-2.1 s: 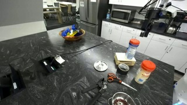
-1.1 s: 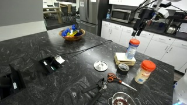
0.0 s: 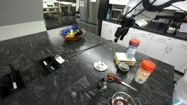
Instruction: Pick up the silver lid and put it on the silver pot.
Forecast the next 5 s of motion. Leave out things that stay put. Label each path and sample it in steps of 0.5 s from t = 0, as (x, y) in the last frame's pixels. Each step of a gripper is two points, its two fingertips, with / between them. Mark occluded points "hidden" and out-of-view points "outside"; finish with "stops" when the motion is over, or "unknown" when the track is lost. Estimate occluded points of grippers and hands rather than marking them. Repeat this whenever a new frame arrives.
gripper: (120, 40)/(115, 42) (119, 43)/(114, 46) (108, 55)/(107, 61) (106, 56)/(105, 62) (104, 56)/(104, 63) (101, 60)/(103, 67) (100, 60)/(103, 67) (99, 62)/(102, 69) (99, 63)/(103, 70) (98, 64)/(101, 68) (98, 65)/(99, 66)

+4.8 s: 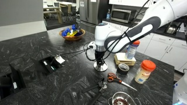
silver lid: (101, 66) (101, 66) (101, 63) (102, 61) (106, 66) (109, 72) (112, 78) (113, 81) (114, 84) (118, 91) (121, 97)
gripper: (98, 64)/(99, 67) (98, 66)/(99, 66) (98, 63)/(98, 64) (100, 60)/(100, 61) (103, 64)/(103, 64) (106, 70)/(107, 71) (110, 76)/(110, 76) (111, 80)/(111, 80) (111, 81)/(111, 81) (116, 92)/(117, 92) (120, 95)/(120, 96)

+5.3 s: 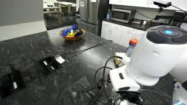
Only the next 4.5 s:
silver lid: (122, 99) (122, 101) (120, 101) (121, 102) (123, 103) stops
gripper: (121, 98)/(121, 99) (120, 102)/(120, 102) (119, 103)/(120, 103) (120, 104)/(121, 104) (123, 104)/(124, 104) (123, 104)/(123, 104) (123, 104)/(123, 104) (119, 103)/outside (115, 100)/outside (108, 92)/(124, 103)

